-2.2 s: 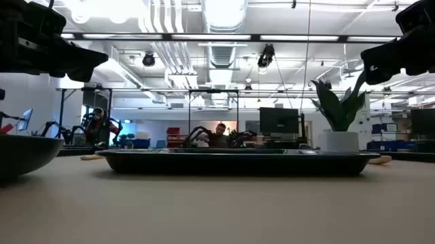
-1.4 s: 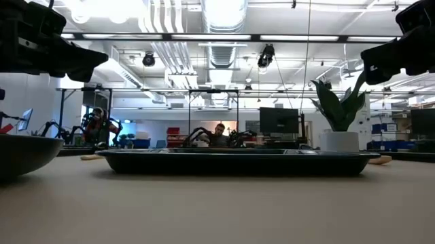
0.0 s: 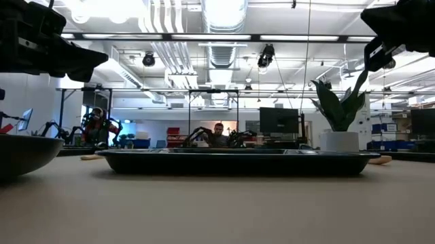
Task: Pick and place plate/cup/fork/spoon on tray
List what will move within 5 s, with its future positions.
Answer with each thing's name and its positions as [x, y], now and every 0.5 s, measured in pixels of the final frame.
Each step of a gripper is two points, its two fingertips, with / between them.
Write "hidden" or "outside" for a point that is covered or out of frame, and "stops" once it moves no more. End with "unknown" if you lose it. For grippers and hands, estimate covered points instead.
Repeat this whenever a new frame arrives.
robot's left gripper: [105, 60]/[105, 60] [105, 59]/[105, 59] [106, 49]/[106, 49] [102, 6]/[102, 6] [106, 17]/[106, 17] stops
robot's right gripper: [357, 25]/[357, 25] [343, 26]/[343, 26] [347, 9]/[347, 9] [341, 2]/[341, 2] outside [275, 25]/[275, 25] [300, 67]/[300, 67] [309, 113]/[319, 115] [322, 145]/[335, 147] [308, 146]/[320, 148] [310, 150]/[322, 151]

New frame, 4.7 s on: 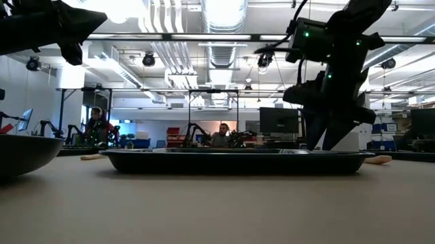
black tray: [237, 161] [240, 158] [243, 156] [246, 153] [264, 144] [270, 144] [249, 155] [232, 156] [233, 151] [227, 149] [214, 155]
robot's left gripper: [106, 17]/[106, 17] [106, 18]/[106, 18] [107, 18]/[107, 18] [107, 18]/[107, 18] [108, 21]/[108, 21] [108, 21]/[108, 21] [108, 24]/[108, 24] [109, 24]/[109, 24] [109, 28]/[109, 28] [110, 32]/[110, 32] [110, 32]/[110, 32]
robot's right gripper: [310, 148]/[322, 150] [313, 160]/[325, 160] [309, 173]/[311, 173] [301, 143]/[303, 143] [302, 109]/[303, 109] [293, 113]/[293, 113] [270, 136]/[271, 137] [250, 147]/[250, 147] [257, 131]/[257, 132] [241, 132]/[241, 132] [234, 144]/[234, 144]

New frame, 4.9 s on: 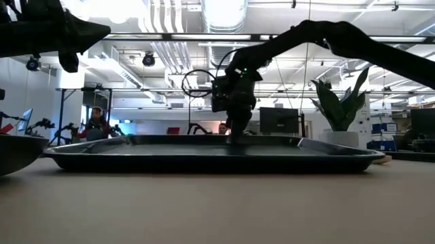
robot's right gripper: [234, 141]/[234, 141] [236, 151]/[236, 151] [236, 152]/[236, 152] [229, 122]/[229, 123] [242, 30]/[243, 34] outside outside outside outside outside outside

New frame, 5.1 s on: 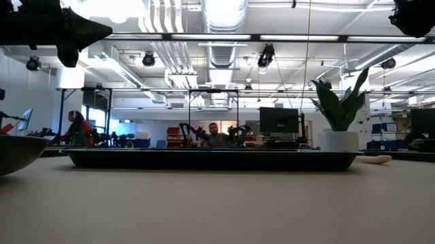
orange cup: hidden hidden hidden [287, 16] [272, 82] [271, 123] [271, 128] [271, 133] [241, 121] [224, 127] [243, 122]
robot's right gripper: outside outside outside [300, 20]/[300, 20] [279, 85]/[279, 85] [278, 118]/[278, 118] [269, 123]/[269, 123] [278, 126]/[278, 126] [244, 114]/[244, 114] [232, 129]/[232, 129] [251, 116]/[251, 116]

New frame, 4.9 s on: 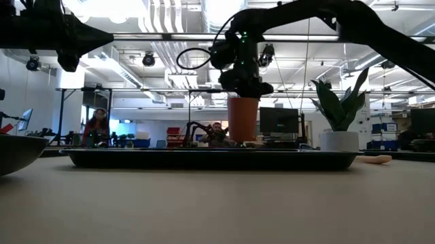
orange cup: [243, 119] [244, 131] [244, 135] stops
fork with wooden handle: [362, 159] [362, 159] [362, 159] [362, 159] [362, 159] [362, 159] [362, 159] [362, 159] [358, 159] [356, 159] [341, 151]
robot's left gripper: [113, 40]/[113, 40] [113, 40]/[113, 40] [113, 40]/[113, 40] [114, 44]/[114, 44] [164, 42]/[164, 42] [195, 60]/[195, 60] [190, 53]/[190, 53] [187, 57]/[187, 57] stops
robot's right gripper: [250, 115]/[250, 115] [253, 125]/[253, 125] [253, 128]/[253, 129] [248, 114]/[251, 115] [250, 47]/[253, 50] [293, 21]/[297, 25] [350, 94]/[358, 95] [368, 142]/[384, 142] [349, 156]/[366, 159] [366, 168]/[372, 169] [334, 134]/[337, 135]

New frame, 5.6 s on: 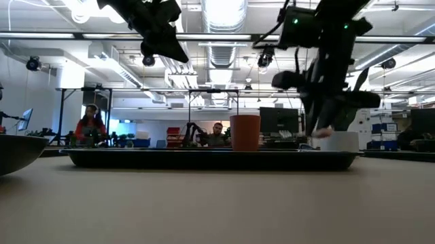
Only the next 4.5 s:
orange cup: [245, 136] [245, 136] [245, 136] [245, 136] [245, 136] [245, 136] [245, 136] [242, 136] [232, 132] [209, 111]
fork with wooden handle: [310, 134] [300, 143] hidden hidden hidden hidden hidden hidden hidden hidden
robot's left gripper: [186, 59]/[186, 59] [185, 60]/[185, 60] [183, 61]/[183, 61] [201, 62]/[201, 62] [226, 85]/[228, 83] [232, 104]/[234, 102] [231, 112]/[235, 110] [234, 121]/[237, 119] [237, 119]/[237, 118] [198, 91]/[198, 91]
robot's right gripper: [309, 133]/[312, 134] [300, 163]/[303, 164] [286, 132]/[299, 137] [280, 94]/[290, 101] [286, 29]/[292, 40] [292, 17]/[296, 29] stops

